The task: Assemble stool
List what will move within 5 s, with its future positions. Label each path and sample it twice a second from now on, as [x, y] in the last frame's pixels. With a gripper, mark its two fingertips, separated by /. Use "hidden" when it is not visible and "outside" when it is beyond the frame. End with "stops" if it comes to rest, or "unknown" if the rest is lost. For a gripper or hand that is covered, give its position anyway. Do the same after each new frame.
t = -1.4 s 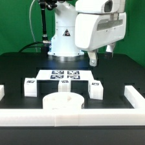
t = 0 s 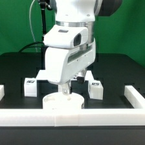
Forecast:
white round stool seat: [63, 103] [63, 103] [62, 103] [62, 103] [66, 103] [79, 103] [97, 103] [113, 103] [116, 103] [115, 103] [115, 103]
gripper: [68, 94]/[79, 84] [66, 103]/[77, 92] [66, 104]/[76, 93] [71, 98]/[71, 98] [71, 98]/[71, 98] [85, 98]/[86, 97] [106, 96]/[106, 95] [118, 96]/[119, 96] [121, 97]/[122, 95] [117, 99]/[124, 89] [114, 84]/[122, 75]

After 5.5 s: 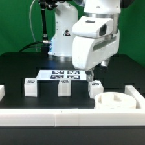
white tagged stool leg: [96, 89] [96, 89] [96, 89] [96, 89] [96, 89] [96, 89] [96, 89] [96, 89] [97, 89] [100, 83] [104, 76]
gripper: [92, 80]/[103, 73] [89, 81]/[105, 75] [86, 81]/[107, 77] [86, 84]/[111, 83] [86, 83]/[110, 83] [83, 84]/[107, 84] [84, 85]/[108, 84] [85, 91]/[108, 91] [90, 92]/[104, 92] [96, 85]/[108, 84] [99, 74]/[111, 74]

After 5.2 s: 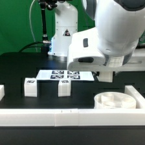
white round stool seat: [115, 103] [115, 103] [115, 103] [115, 103] [115, 103] [115, 103] [115, 103] [115, 103] [115, 103] [114, 103] [112, 102]
white tagged stool leg: [105, 73] [112, 72] [118, 70] [128, 70] [131, 70] [131, 71] [129, 75] [131, 76] [134, 79] [131, 83] [130, 85]
gripper: [99, 74]/[111, 74] [110, 67]/[123, 67] [112, 70]/[126, 69] [122, 67]/[137, 66] [126, 66]/[139, 65] [128, 66]/[140, 65] [126, 68]/[138, 67] [128, 68]/[139, 68] [130, 73]/[141, 73] [126, 75]/[137, 75] [126, 78]/[137, 78]

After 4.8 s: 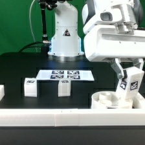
gripper: [126, 78]/[137, 78] [126, 78]/[137, 78] [122, 70]/[143, 69] [124, 64]/outside [125, 68]/outside [128, 67]/outside [128, 73]/[143, 69] [131, 74]/[136, 70] [136, 77]/[131, 73] [138, 80]/[124, 76] [132, 81]/[123, 78]

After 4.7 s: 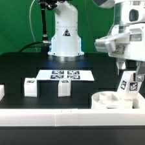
white round stool seat: [112, 102] [112, 102] [111, 102] [112, 102] [113, 101] [115, 101] [116, 102] [117, 103] [117, 102] [115, 100] [114, 101]
white tagged stool leg: [130, 86] [130, 86] [130, 86] [129, 87] [129, 87] [131, 87] [131, 87] [128, 87] [129, 86] [130, 85] [124, 87]
gripper: [138, 80]/[124, 76] [130, 80]/[123, 78] [128, 81]/[124, 78] [124, 81]/[126, 78] [122, 81]/[129, 79] [124, 80]/[136, 79] [124, 80]/[138, 80] [125, 80]/[138, 80] [129, 79]/[140, 80] [135, 78]/[141, 81] [132, 75]/[142, 78]

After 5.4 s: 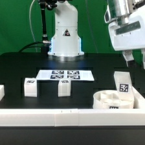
white tagged stool leg: [124, 87] [124, 87] [124, 87] [124, 87] [124, 87] [124, 87] [124, 87] [124, 87] [123, 87] [126, 87] [129, 87]
gripper: [133, 68]/outside [132, 67]/outside [130, 68]/outside [130, 69]/outside [132, 72]/outside [129, 76]/[135, 70] [127, 80]/[130, 74] [123, 85]/[126, 77] [124, 83]/[126, 79] [123, 83]/[130, 79] [124, 81]/[137, 80]

